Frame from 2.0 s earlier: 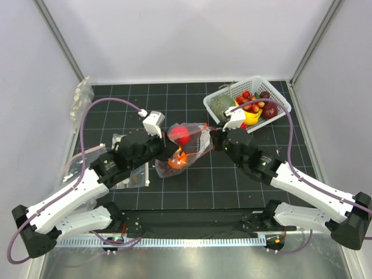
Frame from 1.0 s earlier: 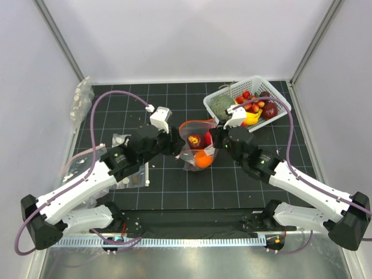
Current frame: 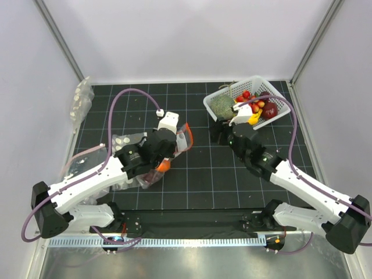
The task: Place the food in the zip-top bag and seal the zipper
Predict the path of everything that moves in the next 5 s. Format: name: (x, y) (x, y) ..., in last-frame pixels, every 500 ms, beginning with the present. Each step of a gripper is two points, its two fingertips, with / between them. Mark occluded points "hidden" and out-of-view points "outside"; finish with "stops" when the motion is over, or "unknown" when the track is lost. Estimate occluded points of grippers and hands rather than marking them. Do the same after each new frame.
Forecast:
clear zip-top bag with orange zipper: (166, 156) (168, 156) (170, 156) (170, 156) (170, 156) (176, 159) (185, 164) (177, 161) stops
bright red tomato: (239, 124) (238, 126) (237, 128) (238, 133) (231, 126) (203, 138) (189, 143) (181, 153) (178, 153) (177, 153) (176, 155)
orange: (162, 164) (165, 164) (167, 163) (167, 163) (167, 163) (174, 165) (187, 170) (177, 164) (177, 165) stops
dark red and yellow apple: (170, 149) (174, 147) (178, 145) (178, 145) (178, 145) (181, 149) (187, 155) (186, 161) stops
purple grape bunch: (149, 177) (151, 174) (154, 172) (154, 172) (154, 172) (162, 176) (177, 184) (161, 173) (161, 173) (162, 173) (159, 171)
clear bag with white polka dots: (129, 162) (136, 165) (142, 169) (143, 170) (143, 170) (145, 171) (150, 174) (154, 173) stops
large maroon fruit: (269, 110) (269, 110) (270, 109) (273, 115) stops
robot's left gripper: (171, 142)/(171, 142) (170, 141)/(170, 141) (172, 142)/(172, 142) (171, 142)/(171, 142) (172, 143)/(172, 143) (174, 144)/(174, 144) (180, 150)/(180, 150) (173, 146)/(173, 146) (175, 148)/(175, 148) (174, 146)/(174, 146) (171, 145)/(171, 145)
robot's right gripper: (211, 127)/(226, 126) (230, 111)/(247, 115) (229, 122)/(247, 123) (231, 129)/(246, 131) (225, 119)/(241, 120) (187, 145)/(197, 135) (183, 148)/(193, 136) (177, 161)/(183, 147) (173, 158)/(182, 145) (172, 159)/(183, 143) (191, 136)/(203, 131)

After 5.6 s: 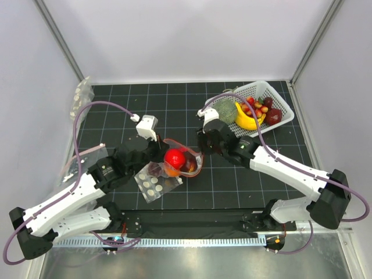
clear zip-top bag with orange zipper: (176, 160) (178, 160) (179, 160) (184, 159) (211, 152) (214, 150) (214, 149) (213, 149) (209, 151) (207, 155) (207, 162)
bright red tomato: (174, 158) (177, 158) (180, 157) (182, 157) (201, 156) (202, 153) (200, 152) (199, 152) (194, 151) (193, 153) (194, 156)
orange: (173, 168) (175, 168) (177, 167) (182, 167) (219, 164) (217, 164) (216, 163) (214, 163) (205, 165) (201, 167) (201, 169)
pinkish-red apple: hidden hidden hidden hidden (231, 153) (235, 150) (234, 149) (233, 149) (226, 156) (222, 163) (221, 169)
dark red and yellow apple: (188, 164) (190, 162) (193, 160) (196, 160) (217, 154) (219, 151) (217, 151) (217, 151) (213, 152) (210, 155) (211, 159)
clear bag with white polka dots: (153, 174) (153, 174) (153, 174) (155, 173) (172, 169) stops
robot's left gripper: (168, 144)/(168, 144) (176, 147)/(177, 147) (174, 145)/(174, 145) (173, 145)/(174, 145) (173, 144)/(188, 151) (179, 153)/(189, 167) (180, 148)/(188, 159) (185, 152)/(186, 153) (184, 147)/(184, 147) (181, 149)/(181, 149) (180, 150)/(180, 150)
robot's right gripper: (199, 145)/(204, 143) (221, 125)/(222, 125) (196, 149)/(208, 139) (200, 148)/(200, 148) (217, 136)/(217, 136) (223, 132)/(224, 132) (219, 133)/(219, 133) (218, 133)/(218, 133) (212, 135)/(226, 130) (192, 142)/(197, 129) (175, 159)/(176, 147)

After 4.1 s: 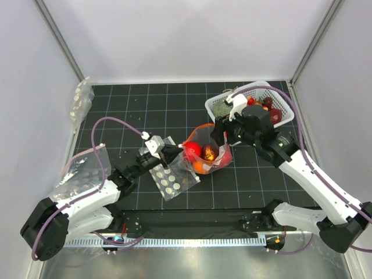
clear zip-top bag with orange zipper: (207, 150) (207, 157) (207, 162) (207, 163) (206, 163) (197, 162) (182, 159) (180, 159) (181, 161) (190, 158) (194, 158)
bright red tomato: (192, 151) (193, 153) (193, 156) (193, 156) (192, 156) (182, 154) (167, 152) (164, 153) (165, 155) (177, 152) (182, 151)
orange: (201, 166) (201, 167) (201, 169) (201, 169) (200, 168) (193, 168) (182, 166) (179, 166) (180, 169) (192, 164) (194, 166)
pinkish-red apple: (223, 158) (222, 164) (221, 169) (221, 169) (221, 170) (213, 170) (201, 168) (198, 168) (199, 173) (212, 166) (214, 166)
dark red and yellow apple: (210, 153) (210, 156) (211, 159) (211, 159) (210, 159) (203, 159) (193, 157) (188, 159) (189, 162) (199, 157) (200, 158)
purple grape bunch: hidden hidden hidden hidden hidden hidden (172, 165) (169, 166) (162, 171) hidden hidden
robot's left gripper: (184, 147)/(184, 147) (181, 149)/(181, 149) (180, 150)/(180, 150) (180, 150)/(180, 150) (179, 148)/(179, 148) (169, 143)/(169, 143) (150, 138)/(150, 138) (147, 139)/(147, 139) (145, 139)/(145, 139) (142, 138)/(150, 139) (153, 136)/(170, 145)
robot's right gripper: (211, 134)/(225, 128) (185, 150)/(189, 135) (175, 156)/(175, 147) (176, 151)/(177, 144) (177, 149)/(177, 147) (185, 149)/(185, 147) (197, 147)/(197, 145) (207, 150)/(207, 148) (212, 152)/(213, 150) (210, 148)/(211, 146) (210, 142)/(211, 140)

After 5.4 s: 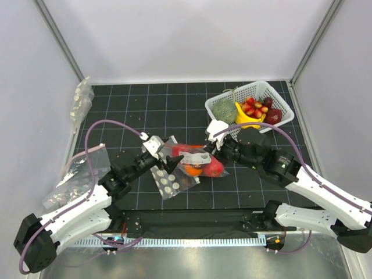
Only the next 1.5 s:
clear zip-top bag with orange zipper: (196, 160) (193, 166) (185, 182) (180, 198)
bright red tomato: (181, 153) (180, 156) (174, 171) (164, 189)
orange: (194, 168) (190, 171) (187, 180) (183, 188)
pinkish-red apple: (213, 167) (210, 173) (207, 186) (202, 195)
dark red and yellow apple: (199, 159) (196, 168) (189, 190) (184, 205)
purple grape bunch: hidden hidden (191, 168) (185, 173)
robot's left gripper: (169, 139)/(183, 155) (165, 133)/(180, 147) (134, 134)/(153, 132) (134, 138)/(153, 135)
robot's right gripper: (205, 148)/(206, 146) (204, 147)/(210, 139) (215, 127)/(238, 119) (212, 129)/(235, 129)

